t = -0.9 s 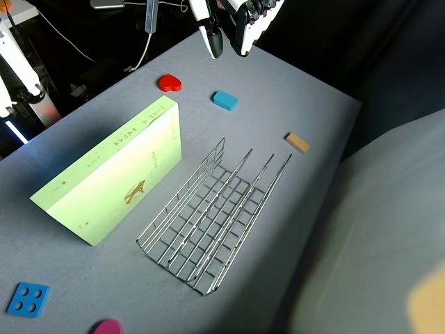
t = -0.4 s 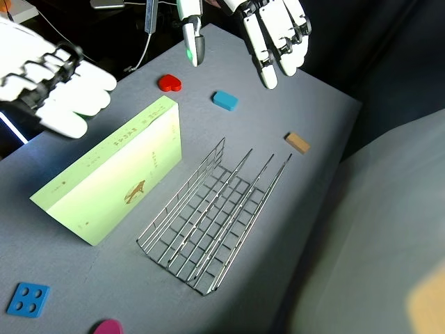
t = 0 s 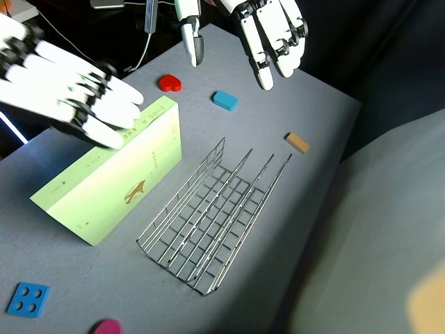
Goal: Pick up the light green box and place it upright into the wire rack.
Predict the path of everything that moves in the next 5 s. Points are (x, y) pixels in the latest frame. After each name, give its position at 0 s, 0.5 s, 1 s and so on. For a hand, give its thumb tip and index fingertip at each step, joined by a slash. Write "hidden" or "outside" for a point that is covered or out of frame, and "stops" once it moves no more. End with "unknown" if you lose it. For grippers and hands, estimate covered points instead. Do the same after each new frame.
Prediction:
light green box: (114, 169) (114, 169) (114, 169) (114, 169) (113, 169) (111, 170) (109, 170) (97, 169) (104, 165) (130, 156) (168, 143)
left robot hand: (59, 97)/(142, 99) (80, 111)/(175, 111) (94, 122)/(183, 121) (96, 128)/(187, 134) (99, 134)/(183, 141) (103, 138)/(166, 142) (108, 143)/(149, 143) (88, 143)/(143, 143) (89, 132)/(157, 129) (115, 117)/(189, 110) (159, 106)/(226, 96)
right robot hand: (195, 66)/(268, 89) (197, 65)/(268, 88) (198, 66)/(269, 88) (199, 66)/(270, 88) (201, 66)/(270, 88) (202, 66)/(270, 88) (203, 65)/(270, 87) (206, 64)/(272, 85) (211, 63)/(278, 81) (215, 61)/(285, 76) (218, 58)/(289, 72)

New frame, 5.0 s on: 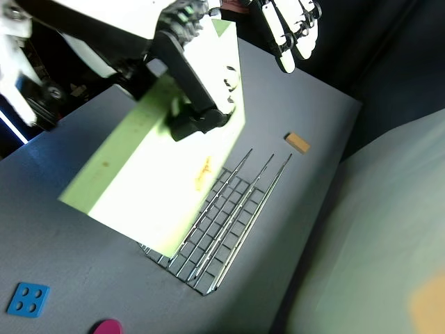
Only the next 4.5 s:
light green box: (168, 143) (175, 136) (177, 152) (186, 161) (186, 177) (186, 186) (188, 188) (191, 188) stops
left robot hand: (159, 106)/(226, 96) (168, 106)/(230, 94) (171, 125)/(229, 118) (179, 141)/(236, 135) (180, 161)/(230, 154) (181, 171)/(227, 163) (181, 173)/(229, 165) (178, 169)/(242, 162) (158, 152)/(232, 148) (128, 130)/(203, 129)
right robot hand: (218, 58)/(289, 72) (221, 56)/(290, 69) (222, 56)/(288, 70) (223, 57)/(287, 70) (223, 58)/(287, 70) (222, 58)/(287, 70) (222, 58)/(287, 70) (222, 58)/(286, 70) (210, 56)/(278, 71) (190, 54)/(263, 72)

